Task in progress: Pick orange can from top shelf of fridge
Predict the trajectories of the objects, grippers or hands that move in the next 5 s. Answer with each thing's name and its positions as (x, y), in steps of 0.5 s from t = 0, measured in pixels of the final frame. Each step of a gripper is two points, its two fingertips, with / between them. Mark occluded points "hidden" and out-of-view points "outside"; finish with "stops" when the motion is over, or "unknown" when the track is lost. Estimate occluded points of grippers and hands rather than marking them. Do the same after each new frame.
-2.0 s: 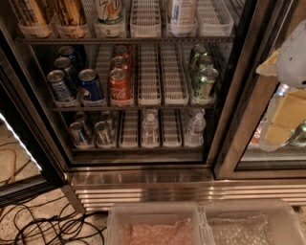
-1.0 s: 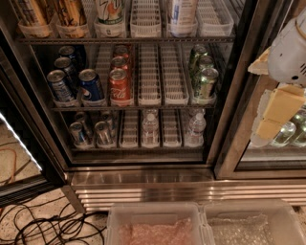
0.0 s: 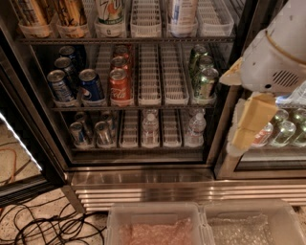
robot gripper: (234, 152)/(220, 80) (192, 171)/(183, 91) (176, 178)/(169, 95) (156, 175)/(159, 94) (100, 167)/(133, 94) (83, 155)/(123, 91) (74, 152)/(119, 90) (28, 145)/(83, 82) (12, 138)/(71, 75) (13, 129)/(72, 70) (33, 112)/(85, 65)

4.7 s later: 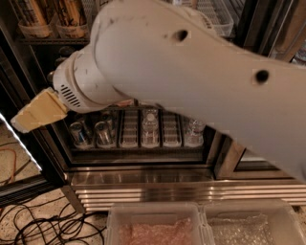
robot gripper: (16, 124)/(74, 68) (42, 106)/(91, 63) (47, 98)/(94, 58) (38, 89)/(88, 52) (31, 72)/(84, 40) (32, 55)/(85, 29) (40, 40)/(88, 24) (44, 32)/(89, 23) (39, 35)/(84, 26) (40, 33)/(84, 24) (47, 27)/(89, 20)

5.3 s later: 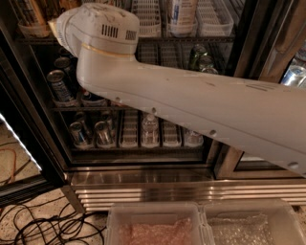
robot gripper: (49, 24)/(91, 18) (45, 19)/(87, 14) (44, 14)/(86, 11) (48, 15)/(88, 10) (53, 21)/(91, 14) (49, 21)/(89, 15) (49, 18)/(88, 12) (53, 11)/(86, 9) (54, 11)/(85, 8) stops

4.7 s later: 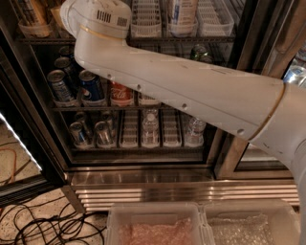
orange can: (71, 14) (71, 11) (70, 8) hidden hidden hidden hidden hidden hidden (68, 1) (71, 1)
robot gripper: (54, 11)/(85, 8) (52, 8)/(83, 6) (49, 5)/(81, 2) (48, 2)/(80, 1) (47, 1)/(80, 0) (47, 2)/(80, 0) (47, 2)/(80, 0) (47, 1)/(80, 0) (48, 1)/(80, 0) (50, 0)/(79, 0) outside

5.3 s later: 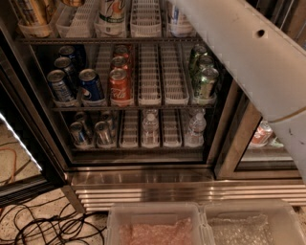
orange can: (73, 0) (71, 2) (66, 2) (50, 11) (41, 27) (38, 24) (47, 30) (58, 38) (78, 59) (89, 74) (85, 82)
robot gripper: outside outside outside (33, 6)/(62, 4) (22, 22)/(53, 16) (17, 17)/(50, 13) (26, 20)/(60, 21) (38, 31)/(69, 32) (60, 55)/(87, 54) (73, 70)/(98, 69) (69, 77)/(95, 77)

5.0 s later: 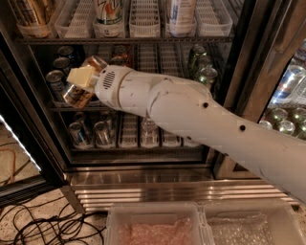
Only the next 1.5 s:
orange can: (85, 82) (88, 118) (89, 134) (106, 156)
robot gripper: (69, 77)/(95, 77) (73, 112)/(98, 112) (76, 128)/(99, 127) (94, 147)/(112, 152)

